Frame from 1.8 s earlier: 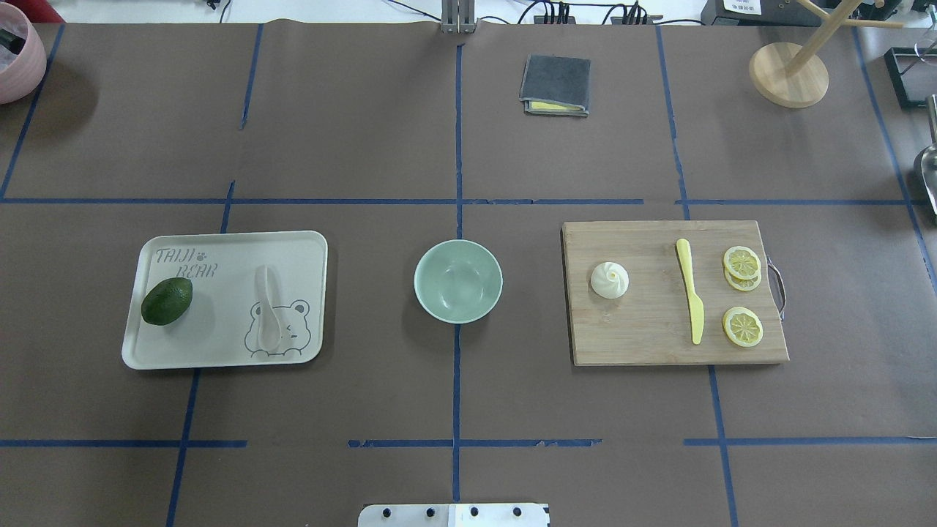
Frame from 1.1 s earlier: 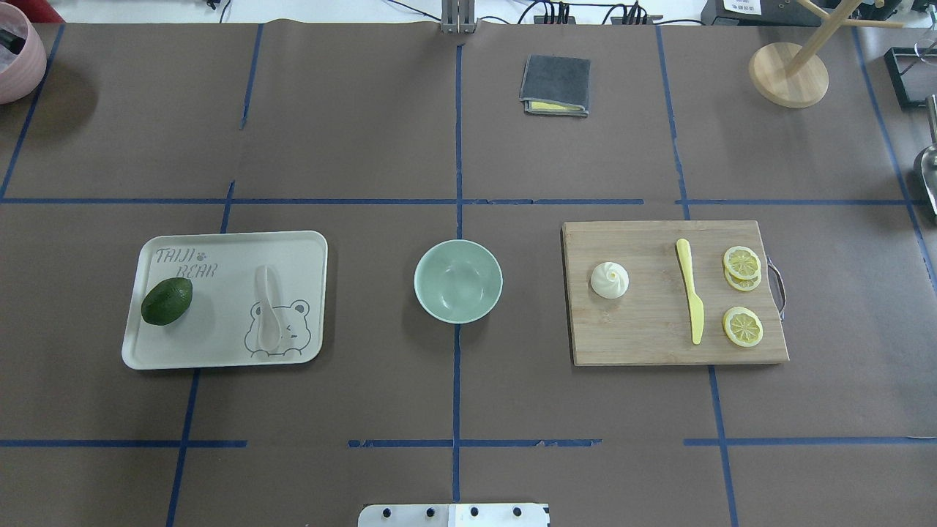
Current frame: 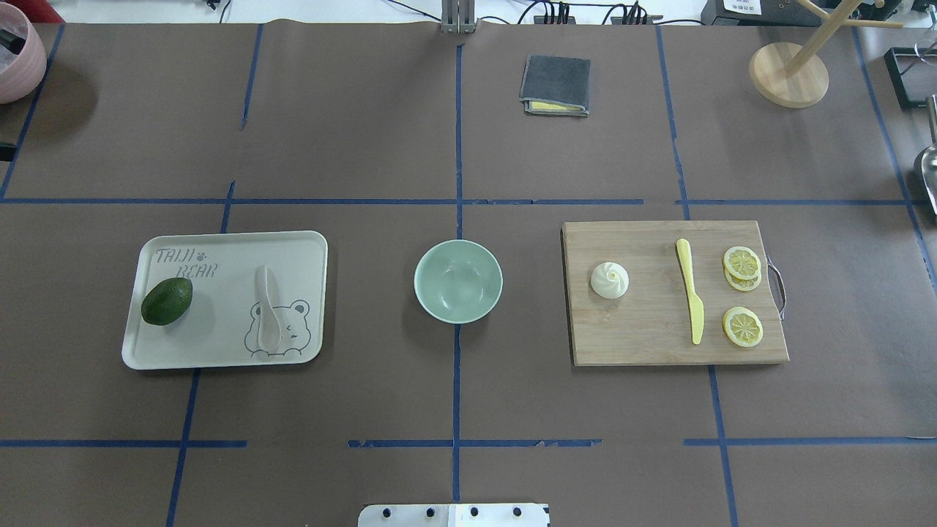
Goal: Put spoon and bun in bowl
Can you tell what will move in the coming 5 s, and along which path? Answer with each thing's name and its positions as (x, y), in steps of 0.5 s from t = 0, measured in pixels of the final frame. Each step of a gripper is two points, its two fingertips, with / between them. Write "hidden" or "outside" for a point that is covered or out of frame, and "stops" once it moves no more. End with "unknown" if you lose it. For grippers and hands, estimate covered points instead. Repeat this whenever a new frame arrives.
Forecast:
white ceramic spoon: (268, 309) (268, 309) (268, 309) (268, 309) (268, 309) (267, 309) (274, 305) (307, 292) (413, 265) (447, 266) (448, 268)
robot's left gripper: outside/(13, 153) (110, 172)/(150, 203) (170, 233)/(222, 247) (237, 275)/(282, 275) (245, 287)/(284, 287) (251, 293)/(285, 293) (265, 290)/(275, 290) (301, 276)/(310, 274) (391, 252)/(400, 246) (439, 265)/(449, 259) (407, 271)/(456, 254)

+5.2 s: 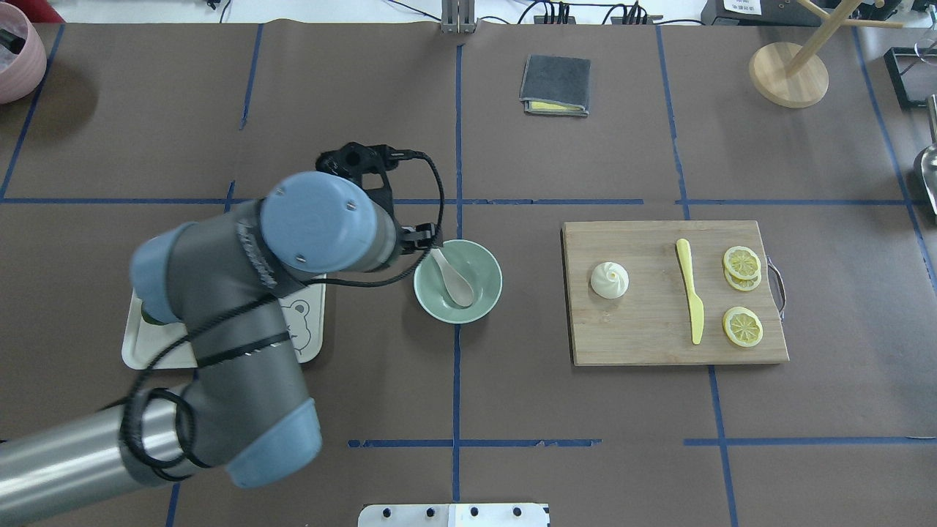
white steamed bun: (609, 280) (609, 280) (609, 280) (609, 280) (609, 280) (609, 280) (609, 280) (602, 279) (566, 278) (488, 285) (458, 287)
robot's left gripper: (363, 251)/(423, 243) (181, 147)/(238, 175) outside outside outside stops
robot's right gripper: outside outside (929, 179)/outside (825, 176)/(873, 166) (658, 212)/(710, 203) (573, 258)/(625, 248) (584, 278)/(631, 268) (593, 283)/(616, 278) (560, 270)/(569, 269) (474, 270)/(482, 269) (452, 280)/(477, 278)

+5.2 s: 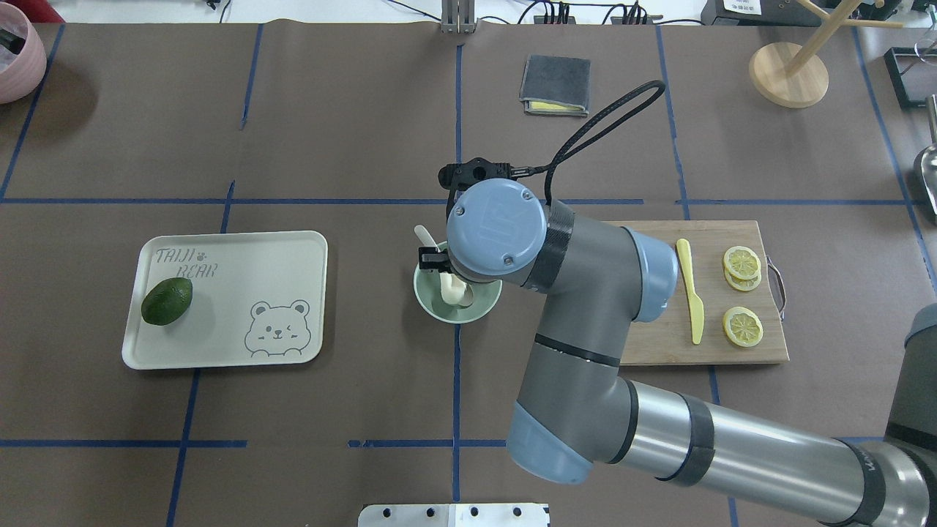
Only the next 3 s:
white steamed bun: (457, 287) (474, 296) stops
robot's right gripper: (451, 264)/(497, 262) (500, 216)/(560, 211) (606, 170)/(663, 155) (800, 144)/(851, 119) outside outside outside

